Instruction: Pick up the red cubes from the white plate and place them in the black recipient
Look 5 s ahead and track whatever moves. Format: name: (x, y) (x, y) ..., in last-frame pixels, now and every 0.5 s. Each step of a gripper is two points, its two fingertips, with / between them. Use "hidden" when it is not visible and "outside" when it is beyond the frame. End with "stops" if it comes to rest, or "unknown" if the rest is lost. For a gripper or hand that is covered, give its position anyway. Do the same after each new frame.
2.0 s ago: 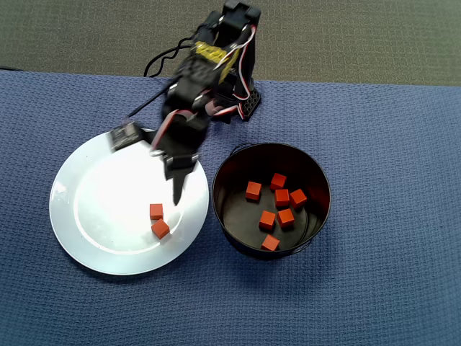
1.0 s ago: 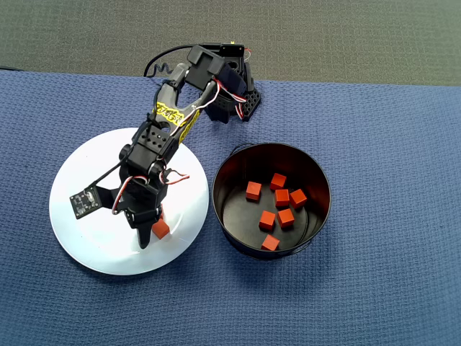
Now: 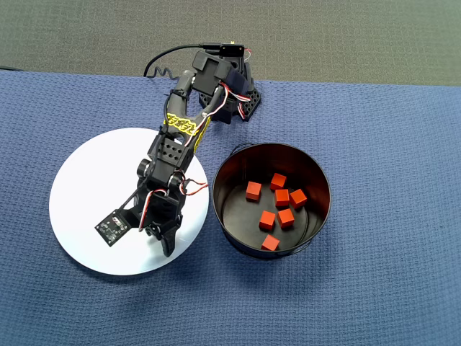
red cube: hidden (161, 229) (161, 229) (161, 229) (159, 228) (158, 227) (169, 212) (247, 210) (261, 208) (275, 205) (275, 205)
red cube: (286, 218) (286, 218) (286, 218) (286, 218) (286, 218) (286, 218) (286, 218) (286, 218) (282, 221) (279, 224) (279, 224)
gripper: (151, 239)/(161, 251) (143, 234)/(152, 246) (144, 230)/(153, 242) (151, 229)/(160, 241) (155, 227)/(163, 238) (155, 228)/(156, 230) (151, 208)/(152, 210) (246, 214)/(248, 216) (231, 206)/(251, 225) (123, 173)/(116, 190) (125, 181)/(117, 199)

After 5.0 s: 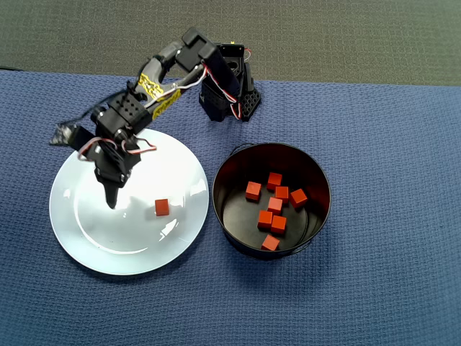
red cube: (162, 208) (162, 208) (162, 208) (162, 208) (162, 208) (162, 208) (162, 206) (161, 204) (161, 202) (205, 203) (261, 205)
gripper: (125, 181)/(117, 199) (140, 190)/(136, 209) (143, 194)/(145, 213) (149, 195)/(151, 214) (153, 198)/(155, 215) (158, 198)/(160, 213) (159, 198)/(160, 212) (159, 198)/(160, 209) (157, 200)/(158, 202) (135, 181)/(134, 183) (255, 203)/(255, 205)

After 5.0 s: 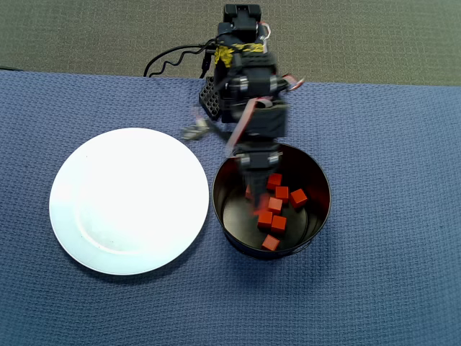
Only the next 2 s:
red cube: (261, 205) (283, 234) stops
gripper: (255, 203)/(255, 205) (248, 187)/(253, 199) (209, 168)/(208, 176) (212, 167)/(212, 174) (216, 165)/(215, 171)

